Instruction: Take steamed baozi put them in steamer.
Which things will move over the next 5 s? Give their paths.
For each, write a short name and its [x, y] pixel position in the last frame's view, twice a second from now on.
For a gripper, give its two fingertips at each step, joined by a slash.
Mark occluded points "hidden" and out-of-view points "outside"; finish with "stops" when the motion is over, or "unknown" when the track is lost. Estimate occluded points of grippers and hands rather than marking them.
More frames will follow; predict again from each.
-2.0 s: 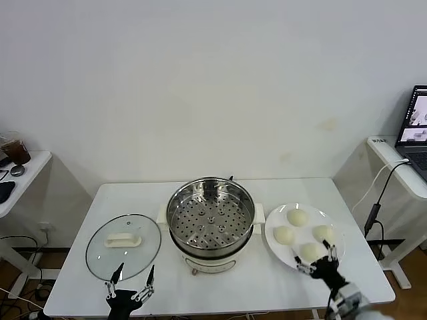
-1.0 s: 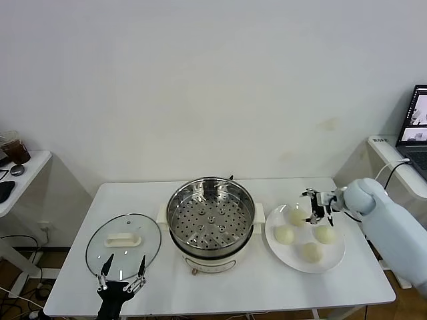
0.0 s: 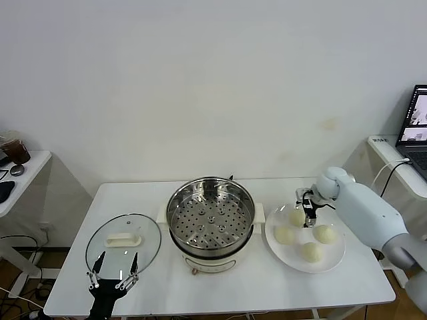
white round baozi: [298, 217] [298, 216] [298, 202] [268, 179] [225, 182] [209, 193] [209, 195] stops
robot's left gripper: [103, 252]/[134, 253] [102, 252]/[133, 253] [103, 249]/[135, 250] [99, 244]/[130, 246] [93, 242]/[125, 243] [91, 241]/[123, 242] [91, 241]/[123, 241] [87, 238]/[120, 239] [86, 236]/[119, 237] [85, 238]/[119, 239] [83, 240]/[117, 241]
robot's right gripper: [296, 209]/[300, 228] [296, 212]/[299, 225] [298, 200]/[301, 212] [262, 164]/[269, 176] [206, 185]/[219, 194] [200, 197]/[215, 202] [199, 198]/[218, 202] [200, 180]/[223, 192] [260, 176]/[274, 199] [291, 205]/[300, 228] [288, 221]/[296, 243]

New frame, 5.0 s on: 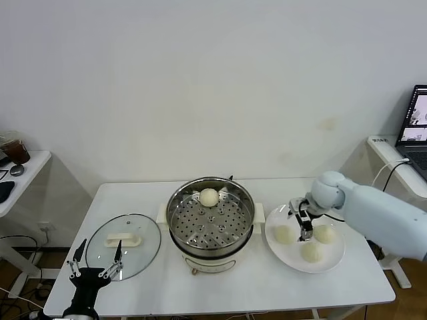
white round baozi: [284, 235] [284, 235] [285, 216] [285, 197] [261, 195] [221, 203] [193, 212] [189, 214] stops
robot's left gripper: [83, 240]/[117, 241] [83, 240]/[117, 241] [83, 239]/[117, 240] [89, 233]/[123, 235] [92, 230]/[126, 232] [89, 228]/[122, 230] [88, 228]/[121, 230] [89, 227]/[122, 229] [91, 227]/[124, 230] [95, 230]/[128, 233] [92, 232]/[125, 234]
robot's right gripper: [288, 221]/[296, 243] [281, 224]/[287, 243] [283, 229]/[287, 240] [290, 202]/[293, 214] [251, 173]/[253, 186] [208, 196]/[210, 209] [192, 209]/[193, 221] [189, 202]/[190, 225] [241, 189]/[249, 214] [306, 216]/[317, 241] [319, 238]/[329, 262]

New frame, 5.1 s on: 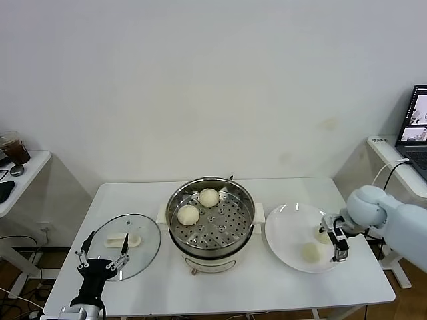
white round baozi: [311, 252] [311, 252] [311, 245] [312, 237] [268, 215] [226, 198] [209, 224] [209, 234] stops
robot's left gripper: [91, 232]/[124, 234] [89, 232]/[122, 235] [88, 233]/[121, 235] [90, 231]/[123, 233] [88, 229]/[121, 232] [82, 229]/[116, 230] [80, 229]/[114, 230] [79, 230]/[113, 230] [80, 227]/[114, 228] [86, 227]/[119, 229] [88, 229]/[121, 231]
robot's right gripper: [319, 238]/[329, 263] [311, 240]/[318, 264] [307, 244]/[312, 261] [308, 232]/[312, 246] [271, 181]/[278, 196] [211, 200]/[226, 212] [200, 226]/[217, 231] [197, 235]/[222, 239] [212, 196]/[235, 211] [276, 182]/[288, 205] [321, 206]/[331, 230]

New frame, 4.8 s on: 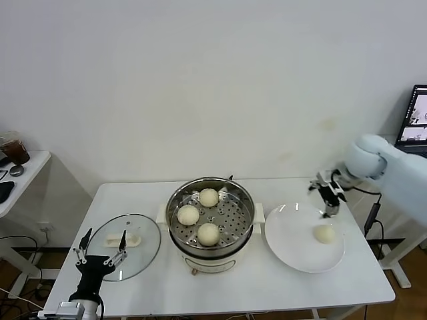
white round baozi: [324, 234] [324, 234] [325, 232] [325, 230] [319, 220] [288, 183] [238, 191] [227, 205] [228, 207] stops
robot's left gripper: [89, 229]/[122, 231] [85, 230]/[119, 232] [82, 231]/[116, 233] [83, 232]/[116, 233] [84, 228]/[118, 230] [90, 222]/[123, 225] [86, 220]/[120, 222] [81, 219]/[116, 221] stops
robot's right gripper: [311, 198]/[321, 221] [330, 217]/[339, 240] [323, 223]/[330, 245] [320, 227]/[325, 242] [324, 221]/[327, 232] [287, 180]/[291, 192] [235, 189]/[238, 202] [227, 202]/[229, 214] [227, 205]/[230, 220] [225, 192]/[228, 217] [230, 173]/[220, 198]

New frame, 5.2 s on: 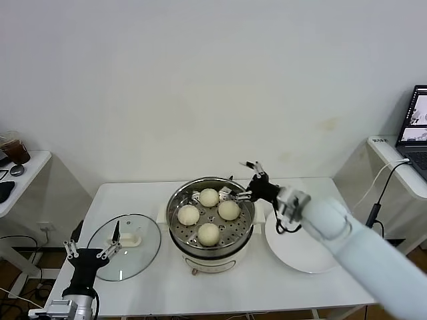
glass lid with cream handle: [123, 247] [123, 247] [123, 247] [123, 247] [123, 247] [123, 247] [118, 247] [101, 233] [119, 211] [169, 208] [199, 209]
robot's left gripper: [80, 220]/[115, 221] [77, 221]/[112, 225] [92, 232]/[110, 247] [111, 232]/[117, 247] [117, 224]/[120, 239] [120, 223]/[121, 232] [117, 225]/[117, 227] [96, 210]/[97, 212] [106, 184]/[107, 186] [164, 179]/[164, 182] [194, 180]/[195, 183]
robot's right gripper: [239, 162]/[224, 186] [301, 190]/[274, 203] [351, 236]/[321, 238] [353, 253]/[323, 253] [345, 260]/[315, 262] [338, 263]/[309, 265] [333, 263]/[304, 266] [333, 262]/[304, 266] [324, 260]/[295, 265] [313, 260]/[286, 265] [312, 261]/[284, 267]

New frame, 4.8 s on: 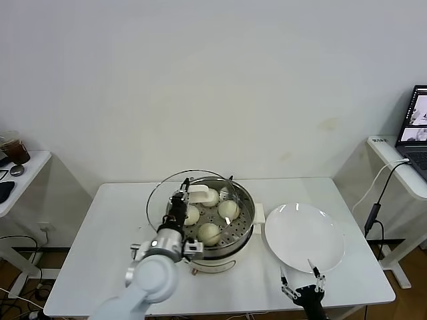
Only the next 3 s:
glass lid with cream handle: [193, 207] [209, 211] stops
robot's left gripper: [186, 179]/[186, 181] [203, 183]/[203, 185] [207, 186]/[208, 188] [208, 187]/[208, 191] [202, 186]/[208, 202] [160, 216]/[188, 232] [123, 268]/[155, 271]
robot's right gripper: [311, 261]/[284, 267] [312, 261]/[284, 267] [311, 262]/[284, 268] [310, 263]/[283, 269] [310, 263]/[282, 270] [312, 262]/[284, 268] [300, 276]/[273, 283]

